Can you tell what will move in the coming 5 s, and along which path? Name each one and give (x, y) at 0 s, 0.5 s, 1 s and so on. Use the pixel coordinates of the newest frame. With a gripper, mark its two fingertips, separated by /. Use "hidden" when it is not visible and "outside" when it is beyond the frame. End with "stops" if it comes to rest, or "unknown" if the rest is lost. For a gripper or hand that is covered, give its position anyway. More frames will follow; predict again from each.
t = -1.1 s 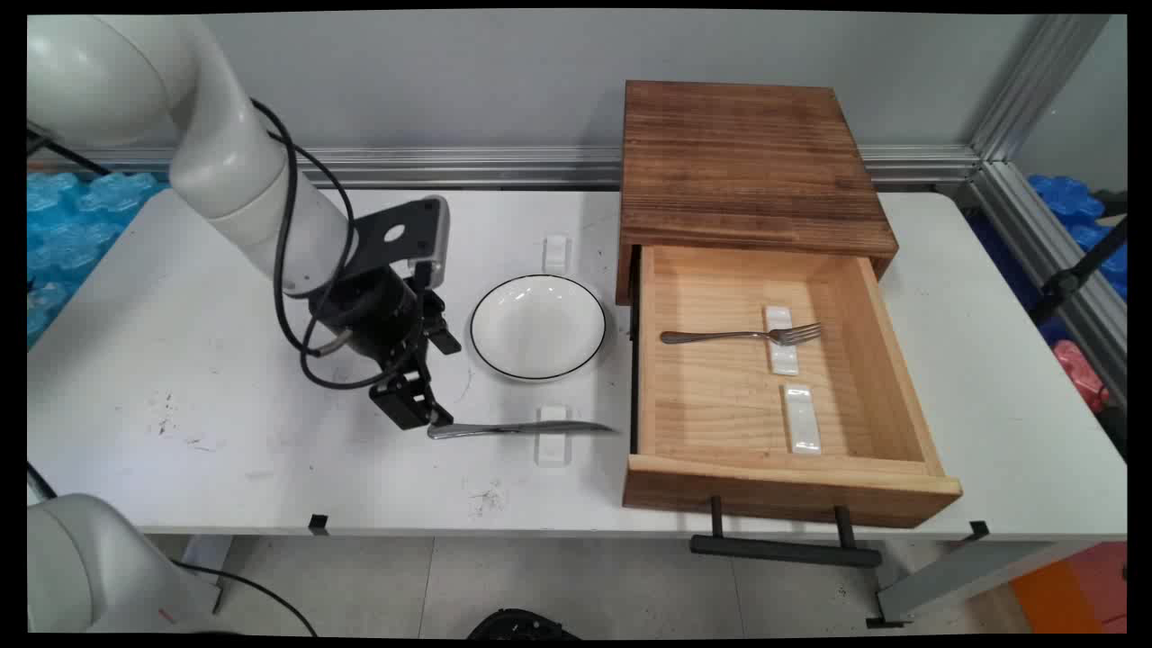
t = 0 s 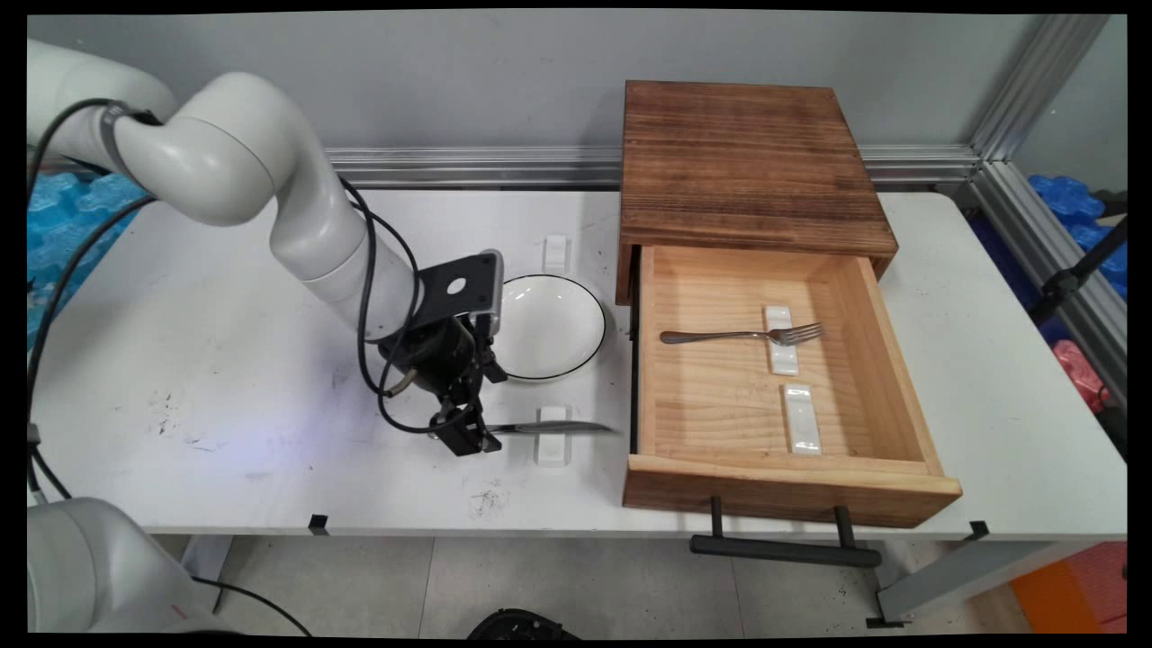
silver table knife: (522, 428) (522, 428) (521, 429) (515, 429) (501, 419) (477, 389) (494, 337) (599, 300) (690, 314) (774, 340) (788, 372)
black robot gripper: (495, 448)/(502, 376) (501, 448)/(510, 387) (508, 443)/(514, 409) (504, 436)/(507, 425) (489, 424)/(492, 414) (464, 396)/(468, 385) (485, 344)/(488, 333) (581, 309)/(584, 297) (669, 322)/(670, 309) (751, 346)/(751, 333) (764, 377)/(762, 364)

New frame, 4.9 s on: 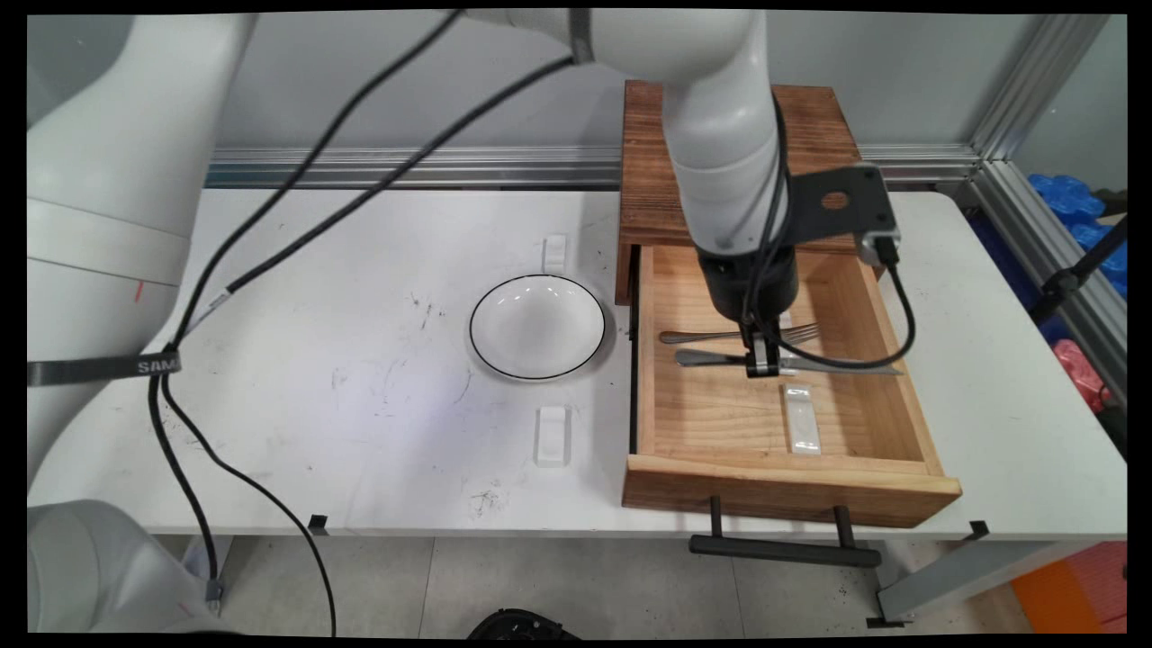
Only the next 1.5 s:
silver table knife: (790, 364) (781, 393) (771, 412) (767, 416)
black robot gripper: (765, 369)/(763, 356) (761, 399)/(759, 386) (756, 419)/(755, 405) (763, 433)/(758, 399)

